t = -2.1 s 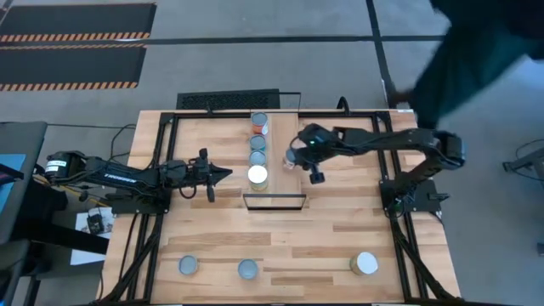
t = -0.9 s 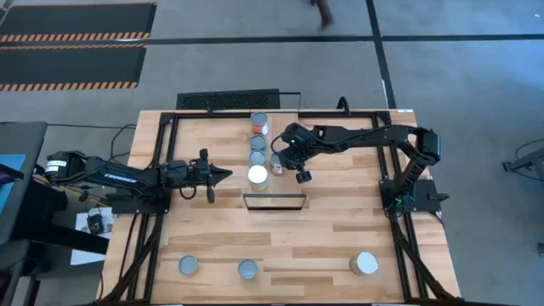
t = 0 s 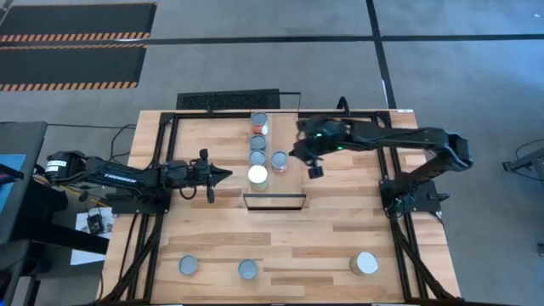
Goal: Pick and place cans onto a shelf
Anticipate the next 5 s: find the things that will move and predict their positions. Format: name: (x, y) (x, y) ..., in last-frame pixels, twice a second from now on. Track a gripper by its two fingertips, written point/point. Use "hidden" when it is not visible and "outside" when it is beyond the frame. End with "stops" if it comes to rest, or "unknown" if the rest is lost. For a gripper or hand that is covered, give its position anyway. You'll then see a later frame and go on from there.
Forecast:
robot's left gripper: (233, 172)/(233, 172) (234, 178)/(234, 178) (233, 169)/(233, 169) (235, 157)/(235, 157) (236, 153)/(236, 153) (230, 162)/(230, 162) (226, 184)/(226, 184) (222, 215)/(222, 215) (200, 258)/(202, 261) (190, 264)/(198, 271) (193, 265)/(196, 269)
robot's right gripper: (289, 155)/(289, 154) (311, 160)/(311, 160) (322, 169)/(322, 169) (322, 170)/(322, 170) (320, 173)/(320, 172) (319, 173)/(319, 173) (319, 173)/(319, 172) (320, 166)/(320, 166) stops

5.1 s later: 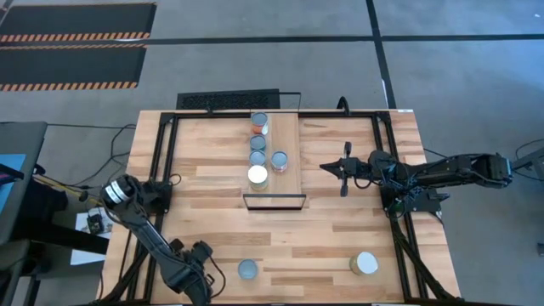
short can with yellow label: hidden hidden hidden (270, 132) (277, 137) (278, 140) (278, 143) stops
robot's left gripper: (193, 264)/(194, 266) (209, 214)/(209, 214) (243, 146)/(243, 146) (273, 135)/(273, 135) (279, 142)/(279, 142) (280, 146)/(280, 146) (279, 148)/(279, 148) (279, 149)/(279, 150) (278, 149)/(278, 149) (278, 148)/(278, 150) (281, 139)/(281, 139)

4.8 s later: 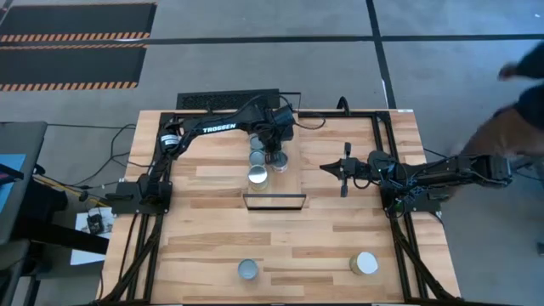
robot's left gripper: (277, 144)/(278, 148) (284, 145)/(284, 145) (267, 164)/(267, 164) (243, 156)/(243, 156) (242, 156)/(242, 157) (242, 157)/(242, 157) (242, 157)/(242, 157) (242, 159)/(242, 159) (240, 184)/(240, 184) (239, 224)/(239, 224) (245, 272)/(243, 280)
robot's right gripper: (320, 167)/(320, 166) (320, 167)/(320, 166) (318, 165)/(318, 165) (295, 147)/(295, 147) (277, 143)/(277, 143) (280, 143)/(280, 143) (281, 143)/(281, 143) (284, 137)/(284, 137) (307, 144)/(307, 144) (318, 161)/(318, 161) (319, 176)/(319, 176)

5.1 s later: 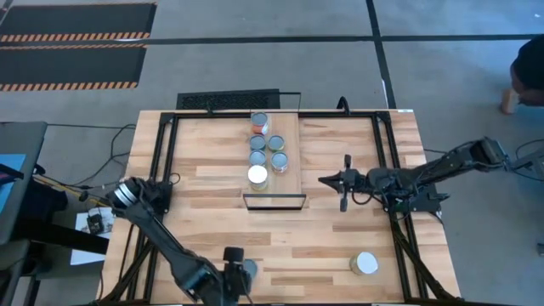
can with green label: (247, 269) (257, 222) (268, 176) (275, 133) (278, 113) (280, 117) (278, 120) stops
robot's left gripper: (248, 277)/(246, 286) (252, 274)/(252, 277) (264, 225)/(264, 225) (273, 127)/(273, 127) (282, 112)/(282, 112) (284, 119)/(284, 119) (284, 122)/(284, 122) stops
robot's right gripper: (319, 179)/(319, 179) (320, 188)/(320, 187) (320, 188)/(320, 187) (319, 177)/(319, 177) (319, 165)/(319, 165) stops

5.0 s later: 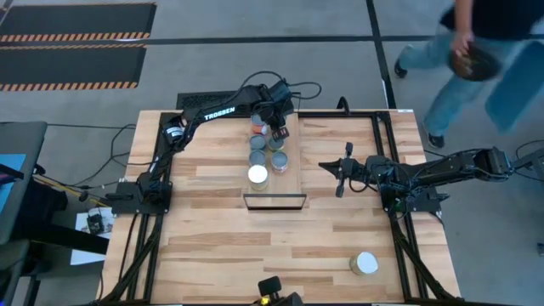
jar with white lid: (364, 263) (364, 263) (364, 263) (364, 263) (364, 263) (364, 263) (364, 263) (364, 263) (364, 263) (362, 263) (355, 256)
robot's left gripper: (282, 123)/(282, 125) (285, 120)/(286, 124) (303, 142)/(303, 142) (286, 155)/(286, 155) (253, 170)/(253, 170) (236, 175)/(237, 175) (234, 176)/(234, 177) (230, 165)/(230, 165) stops
robot's right gripper: (319, 164)/(319, 164) (319, 164)/(319, 164) (319, 165)/(319, 165) (319, 165)/(319, 165) (317, 170)/(317, 170) (326, 189)/(326, 188) (333, 203)/(335, 198) (345, 222)/(345, 222) (363, 241)/(364, 241) (370, 267)/(370, 266) (344, 248)/(344, 247)

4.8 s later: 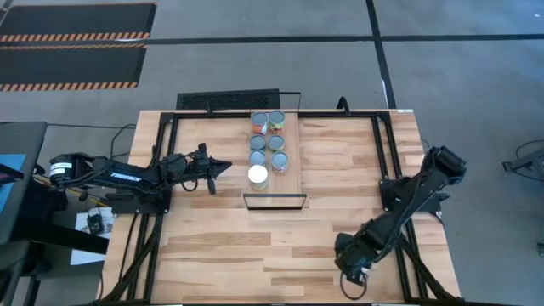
jar with white lid: (360, 262) (348, 248) (337, 235) (337, 235) (339, 232) (347, 217) hidden hidden hidden (283, 178) (281, 177)
robot's right gripper: (357, 260)/(358, 259) (342, 247)/(343, 244) (350, 252)/(351, 241) (344, 243)/(343, 232) (344, 242)/(344, 237) (349, 214)/(349, 214) (341, 163)/(341, 163) (299, 169)/(299, 169) (286, 180)/(286, 180) stops

